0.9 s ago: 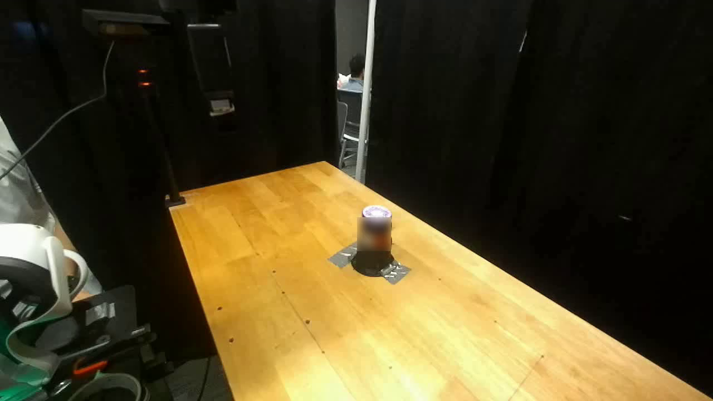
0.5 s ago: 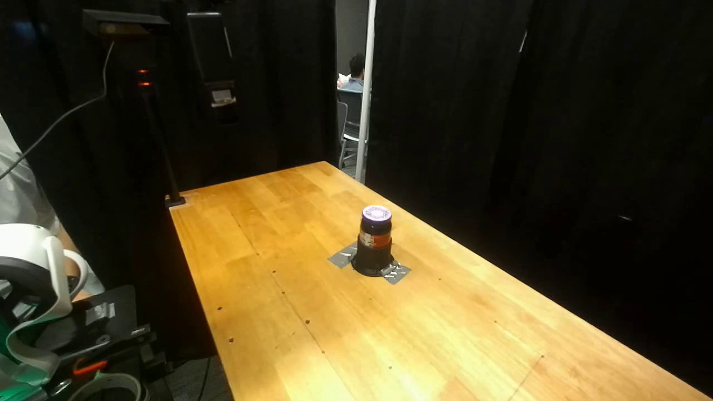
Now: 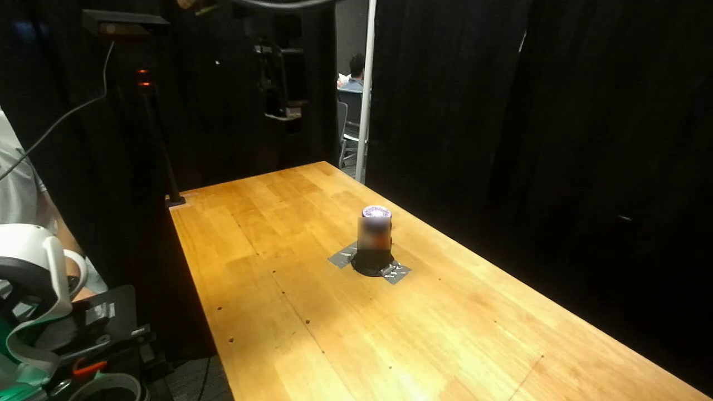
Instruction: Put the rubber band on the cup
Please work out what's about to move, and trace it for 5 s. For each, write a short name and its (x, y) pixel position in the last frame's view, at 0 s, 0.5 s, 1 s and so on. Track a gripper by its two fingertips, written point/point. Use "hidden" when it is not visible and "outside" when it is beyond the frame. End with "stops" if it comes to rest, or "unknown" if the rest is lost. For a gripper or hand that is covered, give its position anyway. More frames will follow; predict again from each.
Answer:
rubber band: (281, 117) (329, 157) (377, 196) (388, 212) (382, 222) (371, 216) (361, 222) (360, 229) (362, 231) (365, 229) (369, 226)
gripper: (295, 133)/(276, 119) (367, 179)/(344, 162) (395, 210)/(370, 194) (402, 224)/(378, 208) (394, 235)/(372, 216) (381, 233)/(359, 209) (369, 242)/(348, 216) (363, 242)/(348, 226) (353, 232)/(350, 229) (355, 236)/(352, 232) (357, 230)/(354, 226)

